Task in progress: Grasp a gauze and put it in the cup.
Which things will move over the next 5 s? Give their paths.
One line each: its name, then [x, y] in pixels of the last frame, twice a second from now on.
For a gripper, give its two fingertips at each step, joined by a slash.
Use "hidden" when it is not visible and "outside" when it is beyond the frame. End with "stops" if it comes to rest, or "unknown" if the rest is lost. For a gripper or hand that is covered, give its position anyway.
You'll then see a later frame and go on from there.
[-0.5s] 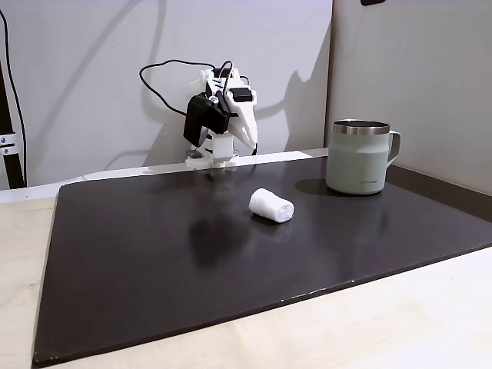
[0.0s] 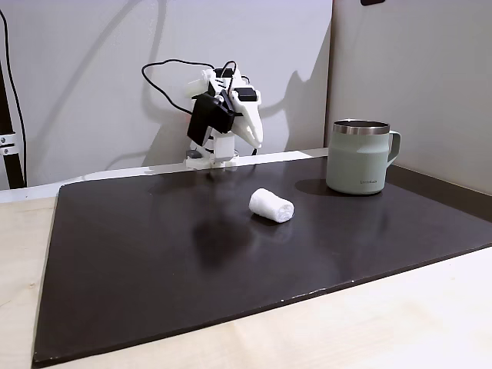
white gauze roll: [271, 205] [271, 205] [271, 205] [271, 205] [271, 205] [271, 205] [276, 205] [282, 190] [280, 150] [279, 111] [311, 91]
white robot gripper: [257, 148]/[261, 145] [249, 134]/[258, 128] [241, 120]/[256, 111] [236, 115]/[256, 105] [242, 150]/[269, 142] [248, 185]/[283, 179] [258, 207]/[294, 203] [267, 195]/[298, 192] [268, 156]/[294, 153] [269, 118]/[290, 115] [301, 96]/[321, 92]

